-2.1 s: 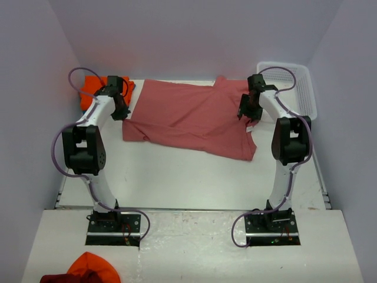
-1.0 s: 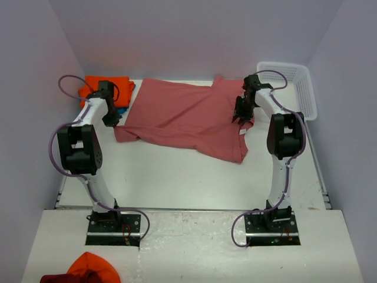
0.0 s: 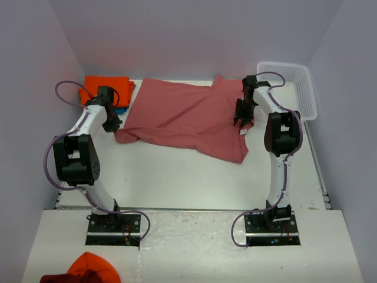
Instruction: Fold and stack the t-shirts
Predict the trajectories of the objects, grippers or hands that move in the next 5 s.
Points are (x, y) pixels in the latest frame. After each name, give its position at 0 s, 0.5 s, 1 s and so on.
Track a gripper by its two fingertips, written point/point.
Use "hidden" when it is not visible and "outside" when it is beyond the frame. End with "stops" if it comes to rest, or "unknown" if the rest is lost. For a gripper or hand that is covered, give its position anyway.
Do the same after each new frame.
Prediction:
robot's left gripper: (115, 131)/(115, 131) (119, 130)/(119, 130) (120, 129)/(120, 129) (121, 129)/(121, 129) (125, 128)/(125, 128) stops
robot's right gripper: (235, 125)/(240, 127) (234, 129)/(240, 131) (235, 131)/(235, 131) (237, 135)/(237, 135) (230, 145)/(230, 145) (224, 153)/(224, 153) (223, 149)/(232, 151) (231, 142)/(238, 145) (232, 146)/(237, 148) stops

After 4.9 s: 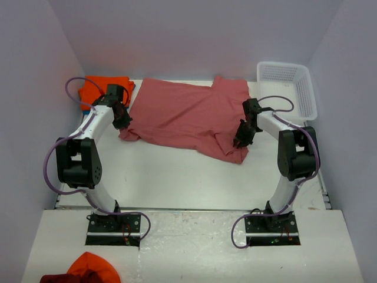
robot's left gripper: (127, 127)/(127, 127) (128, 126)/(128, 126) (128, 127)/(128, 127) (128, 128)/(128, 128) (129, 128)/(129, 128) (130, 129)/(130, 129) (132, 129)/(132, 129) (134, 131)/(134, 131) stops

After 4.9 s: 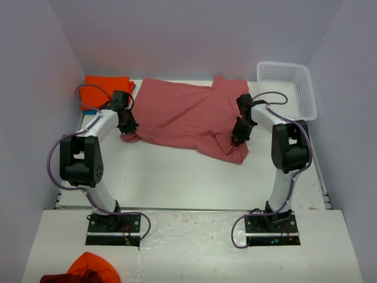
dusty pink t-shirt: (188, 117) (189, 117) (189, 117) (191, 117) (190, 118) (189, 122) (188, 128) stops
robot's left gripper: (135, 132)/(135, 132) (133, 132)/(133, 132) (133, 130)/(133, 130) (128, 130)/(128, 130) (113, 135)/(113, 135) (101, 147)/(101, 147) (105, 148)/(105, 148) (111, 140)/(111, 140) (115, 141)/(115, 141) (117, 142)/(117, 142) (116, 147)/(122, 146)
robot's right gripper: (233, 145)/(235, 145) (234, 136)/(234, 136) (239, 122)/(239, 122) (243, 119)/(243, 119) (248, 124)/(248, 124) (257, 139)/(257, 139) (261, 140)/(261, 140) (254, 124)/(254, 124) (248, 122)/(248, 122) (239, 120)/(239, 120) (238, 120)/(238, 120)

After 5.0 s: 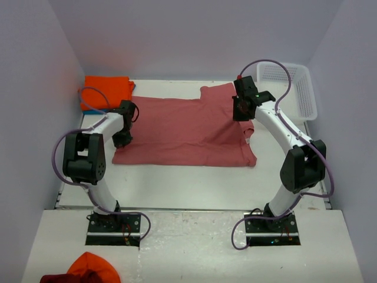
robot's left gripper: (117, 147)/(122, 146) (107, 143)/(120, 139) (136, 151)/(136, 151) (139, 149)/(139, 149) (172, 134)/(174, 134) (199, 129)/(202, 129) (205, 133)/(211, 134) (212, 144)/(217, 146) (214, 147)/(216, 149) (216, 147)/(216, 147) (209, 143)/(209, 143)
robot's right gripper: (238, 119)/(238, 119) (236, 119)/(236, 119) (232, 127)/(232, 127) (229, 138)/(229, 138) (232, 156)/(232, 156) (232, 171)/(232, 171) (231, 173)/(231, 173) (230, 173)/(230, 173) (229, 173)/(229, 173) (229, 174)/(229, 174) (230, 171)/(230, 171)

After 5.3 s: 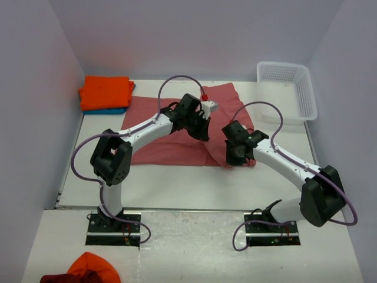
robot's left gripper: (208, 140)/(208, 140) (208, 139)/(208, 139) (207, 134)/(207, 134) (207, 128)/(207, 128) (208, 126)/(208, 126) (203, 128)/(203, 128) (201, 125)/(201, 125) (201, 121)/(206, 121) (196, 121)/(200, 121) (209, 121)/(209, 121) (208, 127)/(208, 127)
robot's right gripper: (230, 165)/(230, 165) (230, 144)/(230, 144) (234, 129)/(234, 129) (231, 121)/(231, 121) (229, 117)/(229, 117) (233, 117)/(233, 117) (233, 118)/(233, 118) (235, 117)/(235, 117) (234, 113)/(243, 114) (238, 120)/(238, 120) (229, 134)/(229, 134)

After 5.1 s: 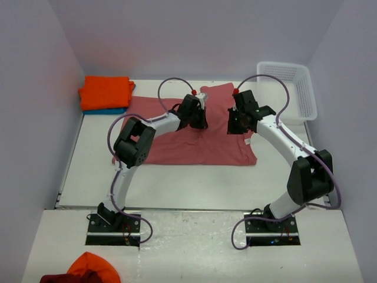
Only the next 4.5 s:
dusty pink t-shirt: (188, 129) (186, 124) (186, 124) (186, 124) (186, 124) (186, 124) (186, 124) (180, 134) (173, 147) (169, 159)
robot's left gripper: (207, 126)/(207, 126) (203, 120)/(203, 120) (197, 110)/(200, 110) (152, 135)/(152, 135) (145, 145)/(145, 145) (139, 151)/(139, 151) (138, 152)/(138, 152) (134, 163)/(134, 163) (126, 178)/(126, 178) (118, 183)/(118, 183)
robot's right gripper: (228, 132)/(228, 132) (229, 130)/(229, 130) (227, 135)/(235, 136) (231, 132)/(231, 132) (229, 144)/(229, 144) (226, 147)/(226, 147) (226, 150)/(226, 150) (220, 160)/(220, 160) (210, 177)/(210, 177) (204, 197)/(204, 197)

